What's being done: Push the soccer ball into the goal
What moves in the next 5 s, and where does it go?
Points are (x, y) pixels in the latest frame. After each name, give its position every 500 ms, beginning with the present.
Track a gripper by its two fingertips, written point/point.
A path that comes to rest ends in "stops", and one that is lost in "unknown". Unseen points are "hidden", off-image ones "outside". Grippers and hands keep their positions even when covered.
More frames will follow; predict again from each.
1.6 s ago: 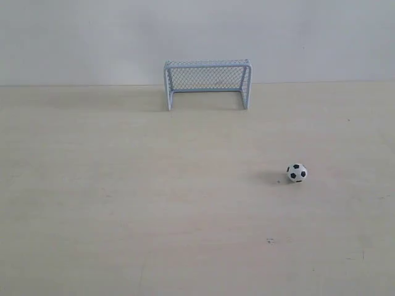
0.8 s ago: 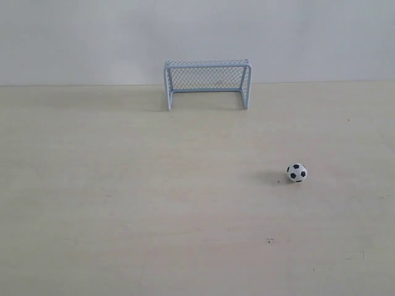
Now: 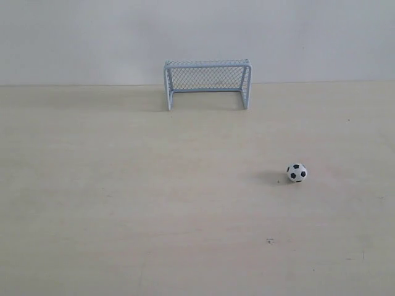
black robot gripper: outside outside outside outside outside outside (348, 142)/(346, 139) (325, 186)/(323, 183) (321, 199)/(319, 196) (320, 197)/(317, 194) (308, 173)/(306, 170)

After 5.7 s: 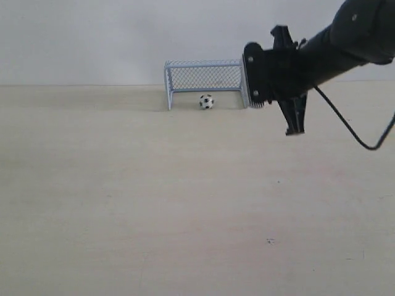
small black and white soccer ball: (206, 102) (136, 148) hidden hidden hidden hidden hidden hidden hidden hidden hidden
black robot gripper: (269, 102)/(268, 99) (284, 142)/(283, 137) (301, 139)/(302, 132) (317, 112)/(320, 102) (320, 108)/(324, 97) (318, 109)/(322, 99) (343, 120)/(347, 108) outside outside outside outside

